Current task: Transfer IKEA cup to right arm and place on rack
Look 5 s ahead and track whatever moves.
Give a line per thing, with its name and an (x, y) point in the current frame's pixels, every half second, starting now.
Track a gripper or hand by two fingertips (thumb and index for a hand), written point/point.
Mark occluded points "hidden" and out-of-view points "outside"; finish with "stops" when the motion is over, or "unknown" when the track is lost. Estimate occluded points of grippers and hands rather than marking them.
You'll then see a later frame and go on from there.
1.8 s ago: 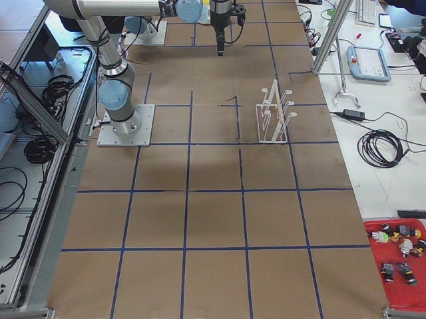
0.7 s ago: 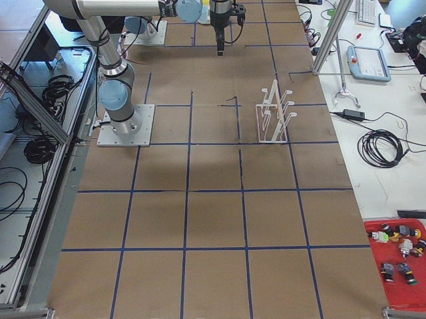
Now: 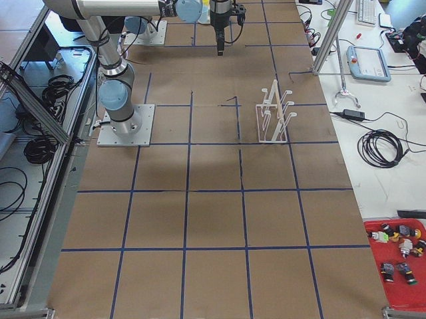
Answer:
robot's left gripper: outside outside outside outside outside (223, 4)/(225, 11) (222, 9)/(223, 16) (222, 10)/(223, 18) (223, 12)/(223, 18) (223, 16)/(223, 16) (226, 11)/(226, 11)
robot's right gripper: (219, 41)/(220, 55) (219, 41)/(220, 55) (219, 41)/(220, 55) (219, 41)/(220, 55) (224, 40)/(224, 54) (236, 37)/(231, 52) (238, 32)/(230, 48) (243, 23)/(233, 41) (245, 14)/(235, 32) (246, 9)/(237, 28) (244, 9)/(235, 28)

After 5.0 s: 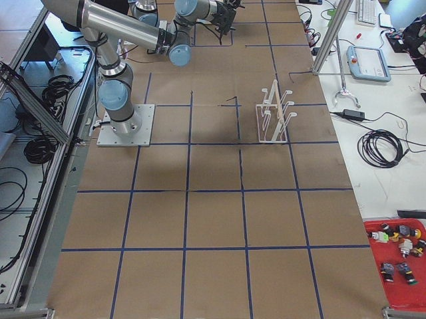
white cup: hidden hidden hidden hidden hidden hidden (255, 4) (247, 9) (239, 15) stops
robot's left gripper: (226, 11)/(226, 12) outside outside outside outside outside (248, 5)/(248, 5) (238, 14)/(237, 14) (231, 17)/(231, 17) stops
robot's right gripper: (244, 9)/(236, 28) (241, 11)/(232, 29) (236, 12)/(229, 31) (234, 13)/(227, 31) (230, 17)/(223, 35) (229, 17)/(223, 35) (229, 17)/(221, 34) (229, 18)/(221, 35) (232, 16)/(223, 32) (234, 14)/(225, 31) (238, 13)/(229, 29)

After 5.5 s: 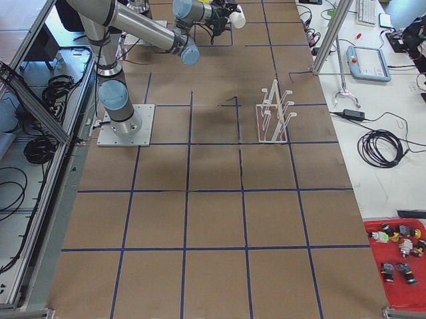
white cup: (238, 16) (238, 16) (238, 17) (238, 17) (238, 17) (238, 17) (238, 17) (241, 21) (246, 26) (254, 34) (272, 48)
robot's left gripper: (230, 18)/(230, 18) (230, 17)/(230, 18) (230, 17)/(230, 17) (230, 17)/(230, 17) (230, 17)/(230, 17) (231, 17)/(230, 17) (235, 15)/(226, 17) (241, 10)/(226, 12) outside/(235, 4) outside outside
robot's right gripper: (241, 13)/(231, 29) (243, 13)/(234, 28) (244, 13)/(234, 28) (244, 13)/(235, 28) (243, 15)/(236, 26) (243, 15)/(236, 26) (243, 15)/(236, 26) (244, 15)/(236, 26) (251, 20)/(243, 31) (264, 29)/(258, 43) (279, 41)/(276, 56)

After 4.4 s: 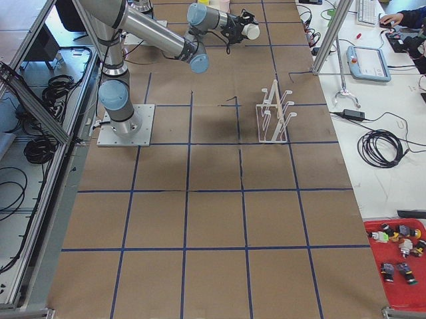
white cup: (250, 31) (269, 45) (285, 59) (295, 71) (297, 78) (294, 83) (290, 94) (288, 100) stops
human hand: (391, 25)/(381, 23) (391, 25)/(379, 23) (393, 25)/(382, 23) (401, 26)/(395, 23) outside outside outside outside outside outside outside
robot's left gripper: outside outside outside outside outside outside outside outside outside/(205, 1) (207, 3)/(206, 9) (204, 10)/(203, 17)
robot's right gripper: (261, 27)/(254, 40) (276, 38)/(272, 53) (289, 51)/(290, 64) (302, 66)/(305, 76) (302, 73)/(305, 82) (297, 76)/(300, 86) (294, 80)/(296, 90) (293, 77)/(296, 90) (290, 61)/(294, 74) (273, 33)/(276, 48) (259, 20)/(255, 41)

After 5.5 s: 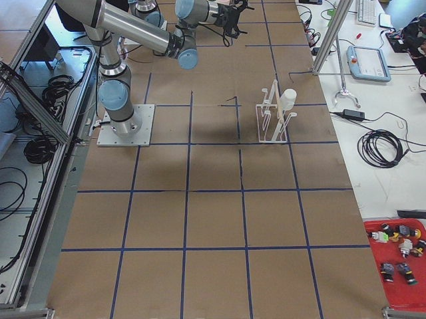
light blue cup: hidden hidden hidden hidden hidden hidden hidden (271, 0) (269, 3) (264, 7) (258, 10)
robot's left gripper: (205, 12)/(204, 18) (205, 15)/(205, 17) (208, 11)/(208, 11) outside outside outside outside outside (264, 3)/(264, 3) (252, 8)/(252, 8) (248, 10)/(248, 10)
robot's right gripper: (254, 11)/(247, 32) (254, 8)/(247, 28) (254, 8)/(247, 28) (254, 8)/(247, 28) (255, 11)/(248, 31) (256, 12)/(248, 32) (256, 12)/(248, 32) (256, 13)/(248, 32) (253, 11)/(244, 28) (248, 9)/(239, 25) (248, 11)/(238, 26)

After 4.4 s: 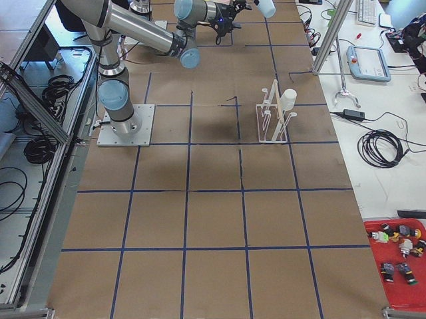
light blue cup: (266, 6) (259, 9) (254, 12) stops
robot's right gripper: (249, 9)/(239, 25) (248, 11)/(238, 26) (249, 11)/(238, 26) (252, 11)/(242, 25) (258, 10)/(247, 24) (261, 10)/(250, 24) (260, 10)/(249, 25) (261, 10)/(250, 24) (261, 10)/(250, 24) stops

